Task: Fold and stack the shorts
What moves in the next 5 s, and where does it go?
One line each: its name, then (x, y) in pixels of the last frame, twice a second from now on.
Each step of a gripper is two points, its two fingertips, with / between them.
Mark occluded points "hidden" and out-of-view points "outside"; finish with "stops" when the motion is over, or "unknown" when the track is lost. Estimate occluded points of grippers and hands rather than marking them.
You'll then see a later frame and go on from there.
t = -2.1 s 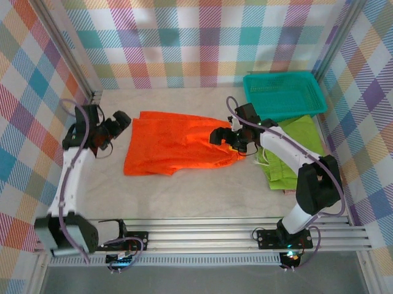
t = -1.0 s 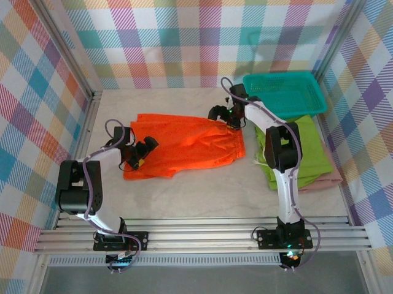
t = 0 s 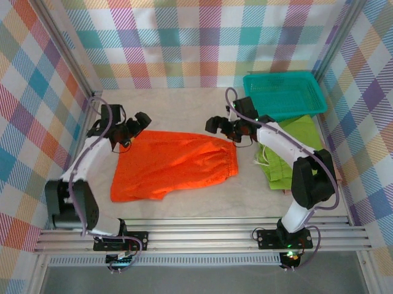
robot's left gripper: (133, 136)/(147, 122) (136, 140)/(149, 127) (132, 137)/(145, 123) (158, 137)/(172, 126) (202, 160)/(208, 156) (216, 162)/(220, 160) (228, 158)/(228, 158) (222, 167)/(222, 167) stops
robot's right gripper: (207, 129)/(224, 135) (213, 156)/(229, 165) (213, 156)/(229, 164) (231, 145)/(247, 152) (230, 154)/(244, 161) (230, 158)/(242, 164) (235, 154)/(244, 161) (232, 157)/(240, 164) (227, 158)/(235, 165) (223, 156)/(229, 163) (221, 161)/(222, 162)

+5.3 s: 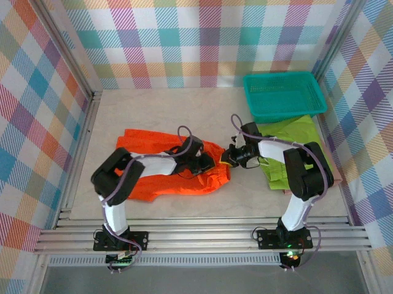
orange shorts: (165, 165) (195, 162) (226, 157) (221, 159) (216, 161) (214, 160) (213, 160) (212, 162) (210, 165) (207, 168) (207, 169)
robot's left gripper: (212, 166)/(214, 165) (174, 155)/(182, 150) (169, 173)/(177, 168) (183, 177)/(185, 176) (183, 178)/(185, 177) (184, 177)/(186, 176) (171, 166)/(184, 157) (199, 155)/(210, 146) (200, 171)/(212, 163) (192, 176)/(206, 168) (188, 155)/(204, 147)
robot's right gripper: (221, 162)/(222, 162) (241, 141)/(243, 141) (258, 125)/(260, 125) (234, 132)/(236, 132) (205, 144)/(207, 143) (186, 148)/(194, 148) (196, 117)/(212, 125) (204, 110)/(217, 121) (200, 115)/(212, 126) (200, 118)/(213, 129) (219, 115)/(236, 119)

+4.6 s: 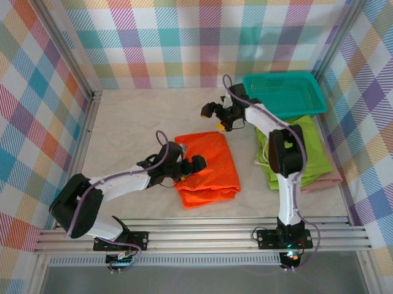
orange shorts: (207, 169) (207, 169) (207, 169) (207, 169) (207, 169) (210, 168) (217, 164) (224, 161) (239, 156) (259, 151) (274, 144)
robot's left gripper: (190, 173)/(205, 165) (186, 162)/(203, 153) (183, 171)/(199, 163) (183, 171)/(199, 162) (183, 171)/(199, 162) (183, 171)/(199, 162) (182, 170)/(197, 160) (171, 161)/(186, 150) (171, 165)/(185, 154) stops
robot's right gripper: (202, 116)/(216, 126) (222, 126)/(239, 131) (221, 151)/(236, 156) (216, 157)/(229, 162) (218, 159)/(232, 163) (215, 161)/(226, 164) (218, 164)/(219, 164) (228, 151)/(229, 151) (249, 146)/(250, 145) (258, 136)/(259, 136) (272, 127)/(273, 127)

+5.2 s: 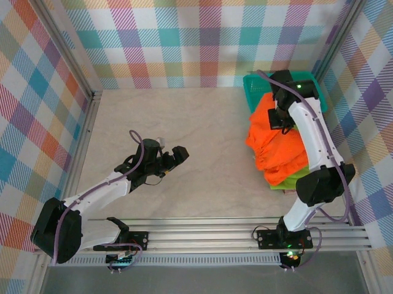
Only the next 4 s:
orange shorts: (281, 140) (286, 142) (291, 147) (294, 151) stops
robot's left gripper: (173, 165)/(187, 154) (173, 166)/(187, 155) (172, 167)/(186, 156) (171, 166)/(185, 156) (169, 165)/(184, 155) (156, 159)/(174, 150) (118, 149)/(141, 143) (109, 156)/(130, 149) (118, 150)/(139, 145)
robot's right gripper: (283, 126)/(284, 126) (300, 127)/(301, 127) (313, 137)/(314, 137) (303, 132)/(328, 135) (266, 135)/(282, 147) (276, 139)/(286, 155) (259, 141)/(278, 142) (253, 143)/(272, 141) (255, 141)/(274, 139)

